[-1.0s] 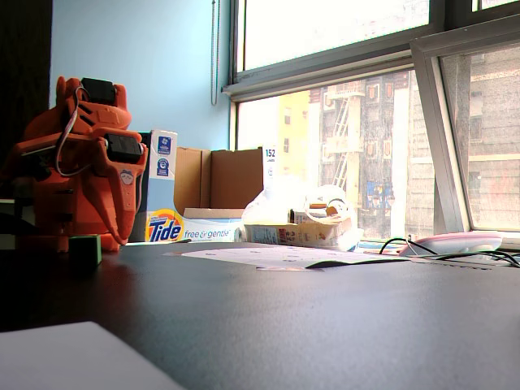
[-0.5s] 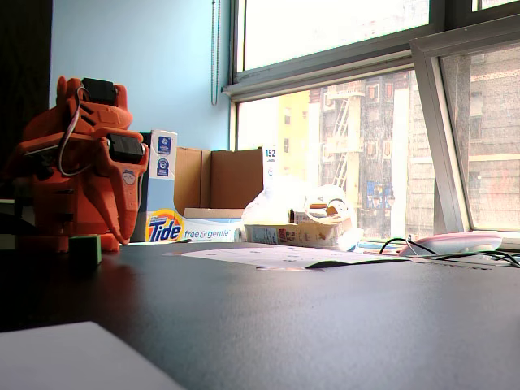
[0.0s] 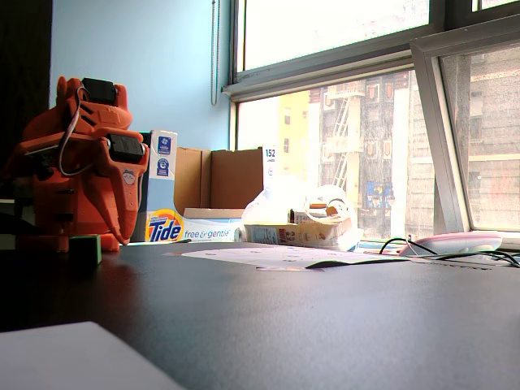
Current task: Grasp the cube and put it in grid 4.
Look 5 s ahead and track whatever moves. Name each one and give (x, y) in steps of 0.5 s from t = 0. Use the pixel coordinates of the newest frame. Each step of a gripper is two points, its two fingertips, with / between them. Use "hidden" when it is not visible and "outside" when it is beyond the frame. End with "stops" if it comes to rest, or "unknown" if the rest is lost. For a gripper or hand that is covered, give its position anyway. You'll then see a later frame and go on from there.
small green cube: (84, 251) (84, 251) (84, 251) (84, 251) (84, 251) (84, 251) (84, 251) (84, 246) (90, 236) (179, 157) (244, 175)
orange robot gripper: (123, 245)/(128, 242) (123, 245)/(128, 242) (120, 226)/(132, 212) (116, 208)/(136, 182) (92, 217)/(100, 195) (77, 235)/(78, 216) (79, 248)/(80, 233) (82, 247)/(82, 249) (87, 236)/(88, 238) (168, 155)/(184, 154) (233, 176)/(253, 176)

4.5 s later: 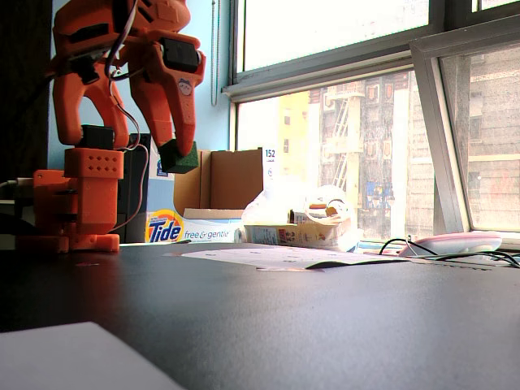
small green cube: (179, 157) (244, 175) (310, 194) (316, 215) (323, 236) (326, 245) stops
orange robot gripper: (168, 155)/(184, 154) (233, 176)/(253, 176) (297, 197)/(323, 197) (304, 217)/(329, 218) (310, 238)/(335, 239) (305, 246)/(361, 247) (308, 130)/(335, 123) (233, 74)/(239, 66) (182, 132)/(185, 126) (142, 212)/(146, 209) (121, 248)/(125, 246)

